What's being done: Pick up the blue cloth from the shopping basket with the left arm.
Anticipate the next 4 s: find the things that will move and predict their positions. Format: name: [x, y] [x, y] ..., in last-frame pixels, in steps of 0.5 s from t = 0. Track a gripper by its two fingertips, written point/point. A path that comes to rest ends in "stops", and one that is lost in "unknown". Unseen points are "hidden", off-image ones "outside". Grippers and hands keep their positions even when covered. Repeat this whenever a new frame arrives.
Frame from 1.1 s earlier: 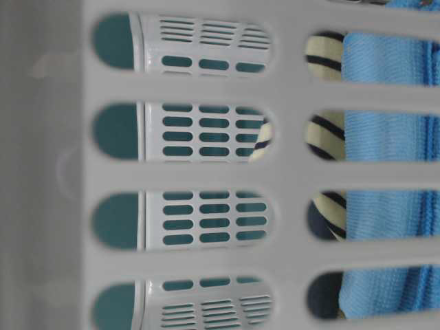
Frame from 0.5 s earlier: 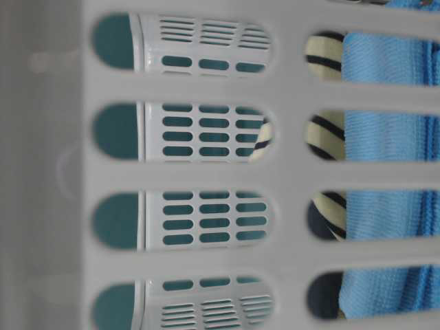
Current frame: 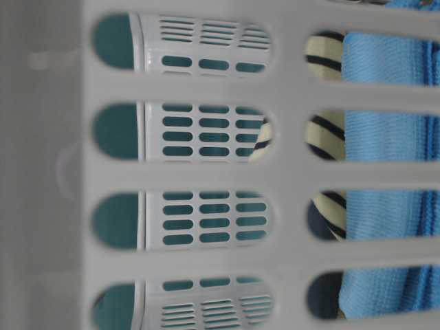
blue cloth: [395, 168] [395, 168] [396, 169] [397, 169] [323, 189] [223, 220] hidden hidden hidden
black robot gripper: outside outside [350, 155]/[341, 195] [436, 149]/[427, 180] [362, 159]/[353, 182] [265, 184]/[260, 201] outside outside outside

